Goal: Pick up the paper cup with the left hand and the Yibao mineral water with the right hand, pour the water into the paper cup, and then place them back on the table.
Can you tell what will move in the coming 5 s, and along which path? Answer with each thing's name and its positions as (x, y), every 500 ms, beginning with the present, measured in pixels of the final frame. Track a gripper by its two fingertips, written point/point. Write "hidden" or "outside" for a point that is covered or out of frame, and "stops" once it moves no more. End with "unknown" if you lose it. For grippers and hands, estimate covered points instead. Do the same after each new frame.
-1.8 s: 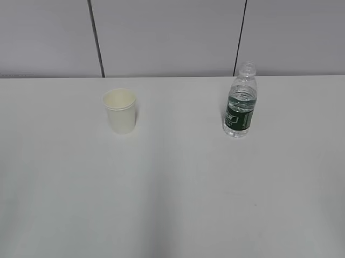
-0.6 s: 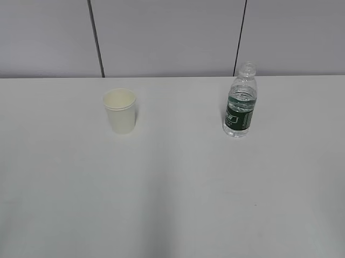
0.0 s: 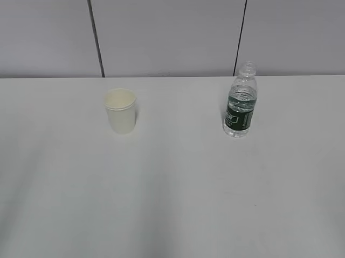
robot's left gripper: outside outside outside outside/(9, 77) (48, 98)/(73, 102) (66, 108)/(89, 111) (78, 116)/(100, 120) (84, 124)/(107, 129) (94, 117)/(119, 123) (105, 120)/(128, 124) (112, 106)/(134, 110)
robot's right gripper: outside outside outside outside outside outside outside (334, 60)/outside (301, 69)/(334, 67) (296, 71)/(328, 72) (293, 76)/(323, 76)

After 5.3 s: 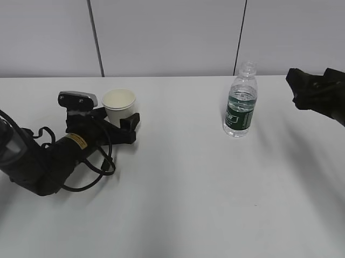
robot's left gripper: (114, 113)/(135, 117) (113, 117)/(134, 121) (114, 115)/(135, 119) (117, 115)/(133, 118) (117, 115)/(133, 118) (117, 115)/(133, 118) (117, 115)/(133, 118) (117, 115)/(133, 118) (117, 115)/(133, 118) (117, 115)/(133, 118) (124, 116)/(139, 121)
robot's right gripper: (293, 75)/(323, 75) (287, 83)/(317, 82) (277, 88)/(306, 86) (276, 89)/(304, 87) (262, 105)/(288, 101) (249, 112)/(275, 107) (240, 105)/(264, 100) (231, 106)/(254, 100) (228, 102)/(249, 96) (228, 104)/(248, 99) (229, 103)/(247, 99)

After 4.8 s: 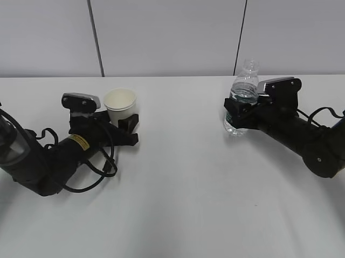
white paper cup: (121, 111) (136, 116) (150, 122) (158, 122) (164, 120) (170, 117) (180, 122) (186, 123) (184, 120) stops
green-labelled water bottle: (242, 99) (240, 100) (237, 101) (235, 98) (234, 94) (232, 91) (230, 89) (227, 87) (228, 85) (228, 84) (230, 77)
robot's left gripper: (119, 115)/(135, 119) (133, 121)/(147, 126) (148, 124)/(161, 131) (162, 132)/(173, 142) (167, 135)/(179, 145) (170, 121)/(181, 131) (181, 125)/(192, 137) (184, 125)/(196, 137) (182, 122)/(194, 134) stops
robot's right gripper: (229, 103)/(247, 99) (227, 105)/(244, 100) (224, 106)/(241, 100) (222, 108)/(238, 98) (220, 108)/(234, 94) (221, 98)/(235, 81) (217, 98)/(229, 79) (214, 95)/(224, 74) (214, 94)/(222, 71) (215, 94)/(221, 71) (218, 84)/(225, 60)

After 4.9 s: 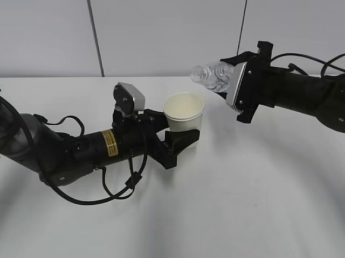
white paper cup: (184, 120) (184, 120) (184, 120) (185, 121) (186, 122) (186, 123) (186, 123) (187, 125) (188, 126) stops
robot's left gripper: (182, 122)/(194, 134) (182, 122)/(194, 134) (182, 122)/(194, 134) (183, 123)/(195, 135) (184, 125)/(196, 137) (184, 125)/(196, 137) (184, 125)/(196, 137) (185, 127)/(197, 139) (186, 128)/(197, 141) stops
robot's right gripper: (218, 87)/(224, 63) (219, 84)/(224, 60) (220, 84)/(223, 60) (221, 83)/(224, 59) stops

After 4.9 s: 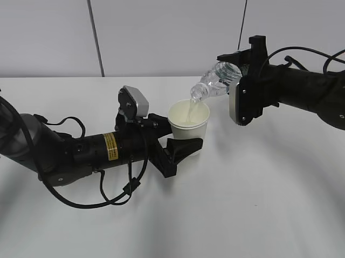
white paper cup: (189, 127) (189, 127) (189, 128) (188, 127) (187, 125) (187, 124) (185, 123) (181, 121) (165, 115) (135, 105) (110, 100)
green-labelled water bottle: (228, 76) (228, 76) (227, 76) (227, 74) (227, 73) (227, 72) (226, 68) (230, 69) (236, 78) (241, 88) (244, 88)
robot's left gripper: (187, 129)/(198, 142) (186, 129)/(198, 142) (186, 129)/(197, 142) (186, 129)/(197, 142) (185, 128)/(197, 140) (184, 126)/(196, 139) (183, 124)/(195, 136) (182, 124)/(194, 135) (166, 117)/(178, 127) (134, 108)/(146, 115) (109, 104)/(122, 110)
robot's right gripper: (223, 81)/(223, 58) (223, 81)/(222, 58) (223, 81)/(222, 58) (223, 81)/(223, 58) (222, 82)/(224, 58) (219, 82)/(228, 59) (217, 79)/(230, 61) (217, 75)/(234, 63) (223, 86)/(241, 78) (227, 94)/(244, 90) (229, 93)/(247, 89)

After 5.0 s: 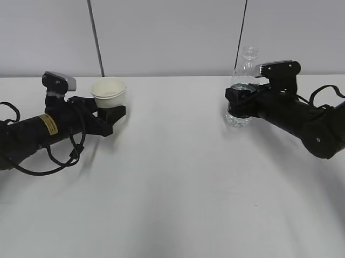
white paper cup: (110, 100) (107, 100) (103, 99) (100, 102) (97, 104) stops
green-labelled water bottle: (244, 88) (244, 88) (241, 95) stops
robot's left gripper: (109, 104)/(122, 110) (105, 104)/(118, 110) (101, 102)/(115, 108) (95, 102)/(110, 107) (95, 110)/(109, 113) (94, 110)/(109, 114) (91, 110)/(109, 114) (88, 107)/(109, 111) (90, 107)/(110, 112) stops
robot's right gripper: (229, 93)/(247, 89) (230, 93)/(247, 89) (227, 100)/(245, 97) (227, 100)/(244, 97) (227, 100)/(245, 97) (227, 100)/(244, 97) (227, 100)/(244, 97) (227, 100)/(244, 97) (226, 100)/(245, 97) (226, 99)/(250, 96) (223, 100)/(244, 97)

